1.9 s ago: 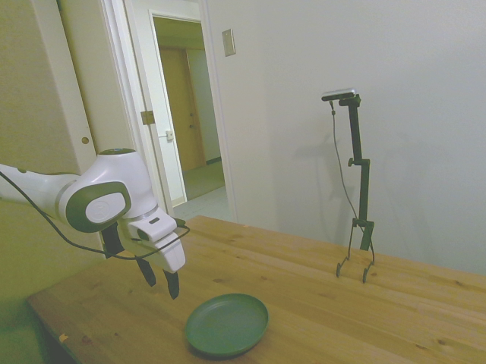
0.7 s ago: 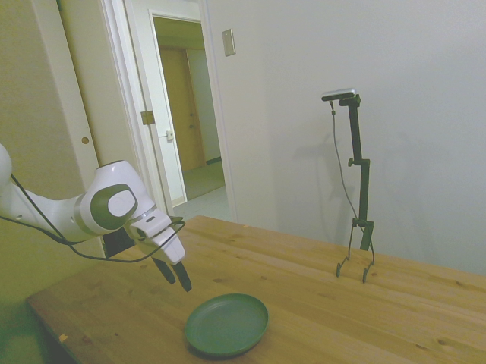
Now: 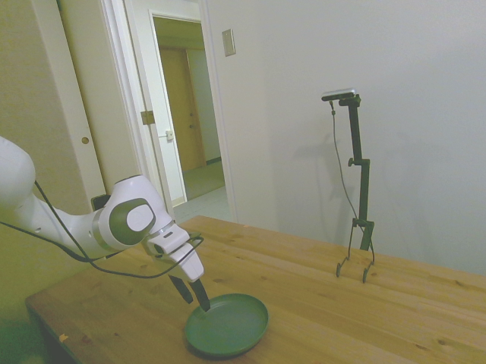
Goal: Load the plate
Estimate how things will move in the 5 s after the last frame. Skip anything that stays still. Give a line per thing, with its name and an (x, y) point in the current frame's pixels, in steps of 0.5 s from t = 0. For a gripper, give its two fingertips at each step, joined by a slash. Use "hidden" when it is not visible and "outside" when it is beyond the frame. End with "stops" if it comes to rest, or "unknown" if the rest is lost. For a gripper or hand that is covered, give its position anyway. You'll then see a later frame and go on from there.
green plate: (226, 325) (226, 325) (226, 325) (227, 325) (226, 325) (218, 321) (210, 297) (204, 266) (225, 250) (278, 243) (310, 234)
gripper: (206, 304)/(191, 298) (207, 311)/(191, 304) (207, 312)/(192, 304) (204, 312)/(195, 307) (202, 311)/(200, 310) (199, 303)/(198, 303) (197, 270)/(197, 270) (190, 227)/(190, 227) (206, 215)/(206, 215) (268, 217)/(268, 217) (293, 204)/(293, 204)

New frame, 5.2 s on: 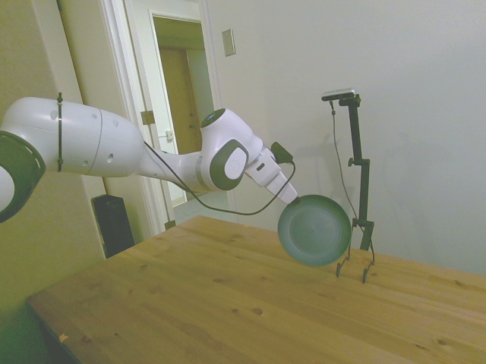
green plate: (314, 230) (340, 218) (357, 212) (360, 216) (363, 226) (362, 230) (360, 228) (361, 229) (364, 228) (362, 232) (361, 235)
gripper: (296, 200)/(296, 200) (325, 186)/(325, 186) (335, 183)/(335, 183) (339, 187)/(339, 187) (340, 199)/(340, 199) (339, 202)/(339, 202) (338, 200)/(338, 200) (339, 201)/(339, 201) (341, 200)/(341, 200) (343, 204)/(343, 204) (350, 208)/(343, 199)

